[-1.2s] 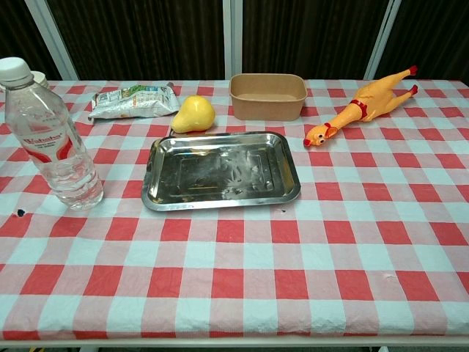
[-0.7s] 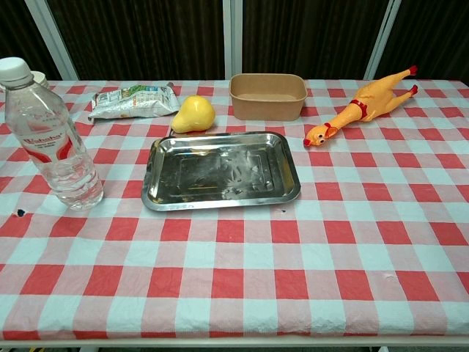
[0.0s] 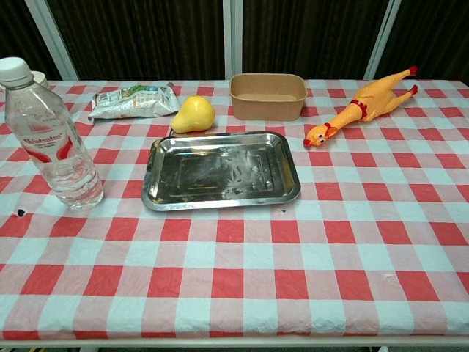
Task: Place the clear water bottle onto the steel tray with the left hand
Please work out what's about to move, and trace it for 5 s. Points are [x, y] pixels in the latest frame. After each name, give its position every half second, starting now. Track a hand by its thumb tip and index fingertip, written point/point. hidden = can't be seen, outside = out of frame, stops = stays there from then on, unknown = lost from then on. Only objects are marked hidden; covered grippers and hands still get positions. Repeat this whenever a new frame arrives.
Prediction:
clear water bottle: [50, 139] [50, 139] [50, 138] [49, 137] [43, 108] [30, 29] [44, 27] [99, 60] [77, 49] [66, 49] [119, 75]
left robot hand: outside [14, 171]/[6, 121] [64, 168]/[53, 113] [88, 150]/[78, 107] [80, 114]/[62, 89] [65, 33]/[47, 12] [78, 25]/[60, 5] [135, 65]/[118, 37] [117, 55]/[98, 27] [103, 55]/[84, 28] [155, 85]/[137, 57]

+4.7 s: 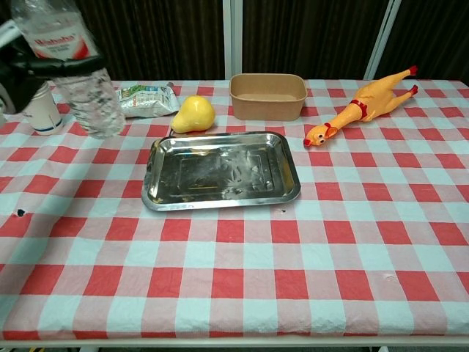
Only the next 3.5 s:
clear water bottle: [70, 56] [152, 88] [177, 114] [181, 126] stops
left robot hand: [105, 62]/[86, 35] [188, 100]/[171, 72] [212, 124]/[192, 94] [212, 143]/[202, 103] [212, 137]/[193, 82] [201, 89]/[177, 20] outside outside

